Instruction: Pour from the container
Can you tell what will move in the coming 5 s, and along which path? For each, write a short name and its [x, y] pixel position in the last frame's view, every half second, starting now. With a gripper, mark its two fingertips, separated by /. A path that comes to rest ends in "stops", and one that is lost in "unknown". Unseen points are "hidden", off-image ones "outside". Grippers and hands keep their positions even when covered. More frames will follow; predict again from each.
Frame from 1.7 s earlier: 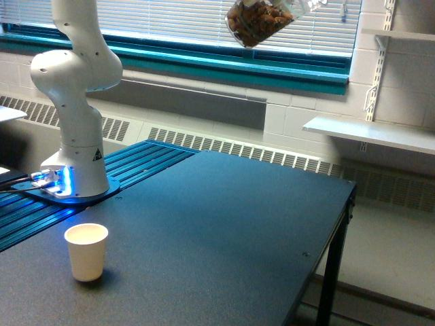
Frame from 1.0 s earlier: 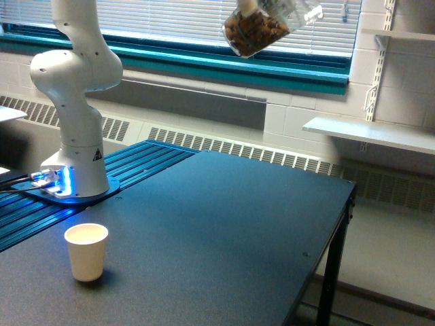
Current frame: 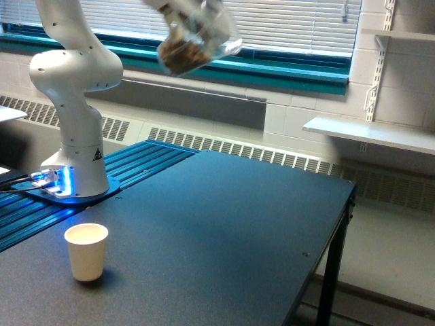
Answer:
clear plastic cup: [199, 41] [171, 67] [142, 94] [113, 120] [105, 139] [95, 150] [91, 161] [88, 171] [88, 180] [90, 186] [88, 191]
brown almonds: [183, 56] [159, 80] [134, 103] [110, 127] [100, 144] [90, 153] [86, 163] [84, 171] [85, 179] [86, 185] [84, 191]
gripper: [197, 49]/[200, 51] [156, 89]/[160, 90] [131, 111]/[135, 112] [110, 128]/[114, 128] [99, 145]/[103, 145] [89, 154]/[93, 154] [88, 165]/[92, 165] [83, 172]/[87, 172] [86, 178]/[90, 178] [86, 185]/[90, 185] [85, 189]/[89, 189]

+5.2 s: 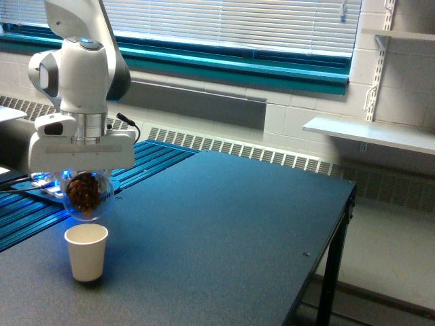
clear plastic cup: [88, 194] [86, 196] [86, 199] [87, 201] [89, 202] [90, 202] [89, 202] [87, 202] stops
brown almonds: [84, 193] [82, 197] [83, 201] [83, 205] [85, 207] [86, 207] [85, 206] [83, 205] [81, 205] stops
gripper: [84, 190]/[88, 190] [82, 193]/[86, 193] [82, 197]/[86, 196] [82, 198]/[86, 198] [83, 199]/[87, 199] [85, 199]/[89, 199] [84, 199]/[88, 199] [82, 199]/[86, 198] [80, 198]/[84, 197] stops

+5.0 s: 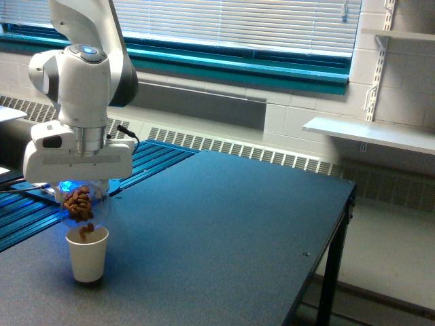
brown almonds: [79, 206] [80, 206] [80, 211] [81, 217] [81, 223] [82, 229] [83, 233] [84, 238] [85, 244] [86, 250] [86, 253]

